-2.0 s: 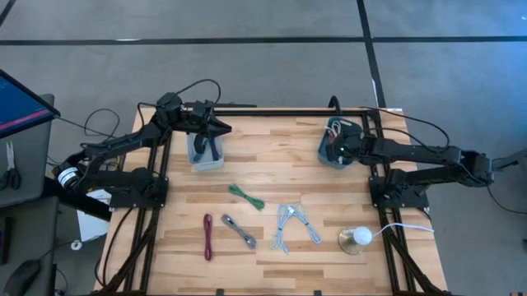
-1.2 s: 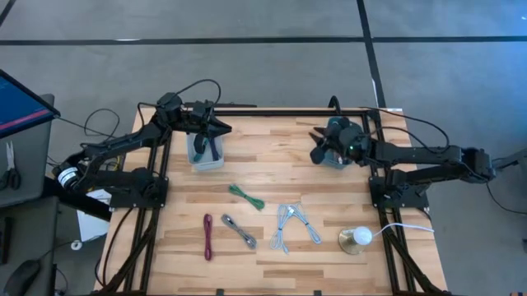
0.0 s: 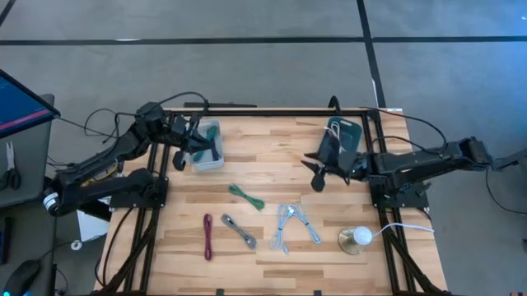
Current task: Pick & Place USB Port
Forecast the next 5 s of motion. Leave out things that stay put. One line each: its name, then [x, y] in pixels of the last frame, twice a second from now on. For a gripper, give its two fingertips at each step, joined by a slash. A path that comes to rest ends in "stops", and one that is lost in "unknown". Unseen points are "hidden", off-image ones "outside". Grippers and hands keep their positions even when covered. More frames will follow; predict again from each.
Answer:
white bundled cable: [306, 224] [306, 224] [306, 224] [306, 224] [305, 224] [305, 220] [308, 201] [318, 165] [332, 140] stops
robot's right gripper: [301, 161]/[303, 156] [306, 181]/[309, 175] [310, 207]/[314, 202] [312, 231]/[316, 227] [307, 238]/[310, 233] [309, 232]/[309, 232] [315, 209]/[315, 209] [326, 175]/[326, 175] [338, 147]/[338, 147] stops

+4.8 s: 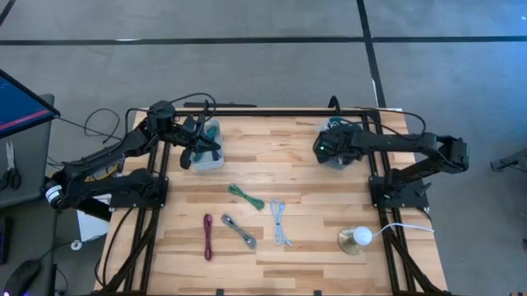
robot's left gripper: [220, 147]/[220, 148] [220, 147]/[220, 148] [220, 147]/[220, 148] [220, 147]/[220, 148] [220, 147]/[220, 148] [217, 155]/[217, 155] [199, 175]/[199, 176] [213, 203]/[213, 203] [211, 210]/[211, 210] [207, 210]/[207, 210] [201, 215]/[202, 215]
robot's right gripper: [335, 146]/[335, 146] [337, 148]/[337, 148] [338, 149]/[338, 149] [334, 151]/[339, 149] [315, 157]/[319, 153] [296, 170]/[299, 165] [297, 174]/[299, 168] [297, 171]/[300, 166] [305, 171]/[308, 165] [311, 162]/[314, 157] [313, 154]/[317, 149]

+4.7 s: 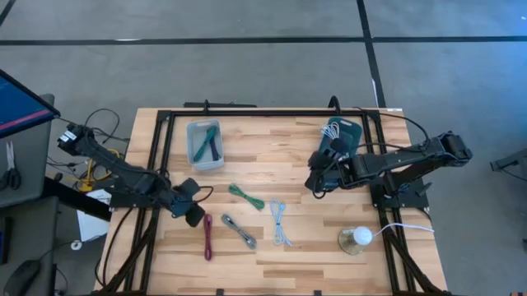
maroon bundled cable: [207, 237] [207, 237] [207, 237] [207, 237] [207, 237] [207, 237] [212, 238] [212, 236] [219, 197] [213, 158] [203, 139]
robot's left gripper: [201, 211]/[201, 211] [205, 216]/[205, 216] [195, 220]/[198, 221] [196, 215]/[201, 218] [197, 215]/[203, 218] [200, 215]/[205, 217] [206, 222]/[209, 223] [217, 218]/[217, 218] [224, 189]/[224, 189] [209, 148]/[209, 148] [198, 129]/[198, 129]
robot's right gripper: [312, 160]/[315, 155] [314, 150]/[318, 145] [314, 145]/[319, 140] stops

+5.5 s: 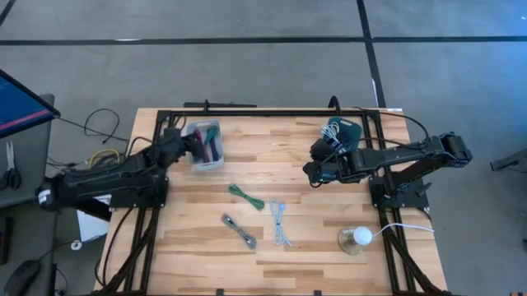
green bundled cable: [246, 197] [246, 197] [246, 197] [246, 197] [246, 197] [246, 197] [246, 197] [246, 197] [246, 197] [247, 196] [251, 183]
robot's left gripper: [195, 134]/[195, 134] [196, 128]/[197, 128] [200, 131]/[204, 133] [219, 164]/[219, 167] [223, 180]/[224, 184] [240, 180]/[240, 185] [236, 183]/[236, 188] [231, 189]/[231, 194] [234, 191]/[234, 197] [235, 193]/[235, 195] [240, 183]/[240, 184]

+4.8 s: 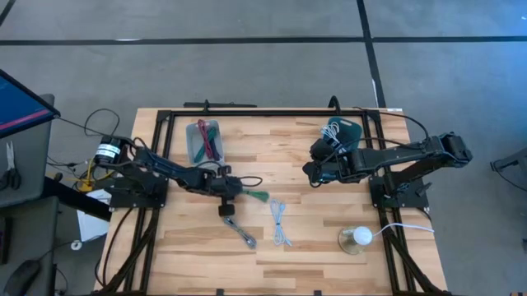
green bundled cable: [249, 192] [254, 169] [253, 169] [258, 169] [260, 162] [259, 160] [258, 160] [258, 160] [268, 155] [290, 145] [313, 135]
robot's left gripper: [237, 191]/[237, 191] [243, 170]/[243, 170] [243, 171]/[243, 171] [253, 171]/[253, 172] [255, 164]/[255, 164] [255, 164]/[255, 164] [255, 164]/[255, 165] [255, 164]/[255, 164] [255, 161]/[255, 164] [252, 158]/[253, 164] [238, 158]/[238, 164]
robot's right gripper: [314, 144]/[319, 140] [313, 150]/[316, 146] [310, 173]/[310, 171] [312, 167]/[312, 165] [294, 169]/[296, 160] [270, 168]/[273, 156] [264, 166]/[266, 158] [265, 161]/[266, 157] [266, 159]/[266, 159] [270, 156]/[270, 156] [309, 138]/[309, 138]

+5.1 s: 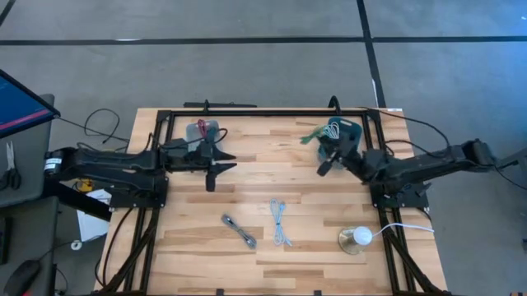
green bundled cable: [317, 133] [341, 136] [343, 141] [342, 145] stops
robot's right gripper: [316, 136]/[316, 136] [340, 133]/[340, 133] [344, 136]/[344, 136] [343, 140]/[344, 140] [341, 138]/[346, 136] [319, 169]/[319, 163] [313, 175]/[312, 169] [299, 177]/[299, 170] [286, 189]/[285, 183] [287, 199]/[285, 193] [279, 217]/[278, 214]

